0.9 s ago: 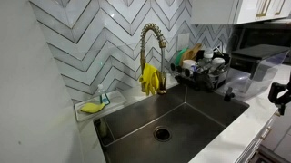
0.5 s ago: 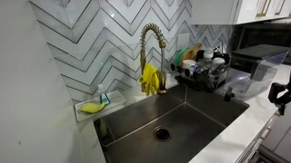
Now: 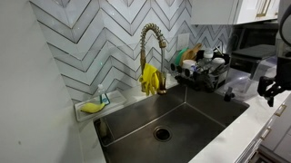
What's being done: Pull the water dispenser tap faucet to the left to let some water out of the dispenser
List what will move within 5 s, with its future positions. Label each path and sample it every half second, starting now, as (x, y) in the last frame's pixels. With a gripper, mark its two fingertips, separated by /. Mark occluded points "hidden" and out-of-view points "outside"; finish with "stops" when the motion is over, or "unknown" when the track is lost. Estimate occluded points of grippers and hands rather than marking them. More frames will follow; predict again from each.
gripper: outside/(273, 106) (273, 81)/(243, 89) (248, 78)/(226, 85) (247, 79)/(226, 87) (237, 82)/(219, 89) (237, 87)/(223, 92) (235, 87)/(225, 91) (234, 87)/(225, 91) (229, 88)/(226, 90) (227, 89)/(226, 90) (227, 89)/(226, 90)

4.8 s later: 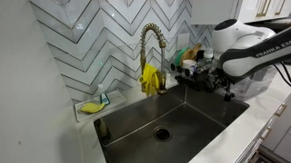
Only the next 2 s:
gripper: (227, 89)/(226, 90) (227, 89)/(226, 90) (230, 88)/(226, 90) (232, 85)/(220, 92) (236, 85)/(217, 89)

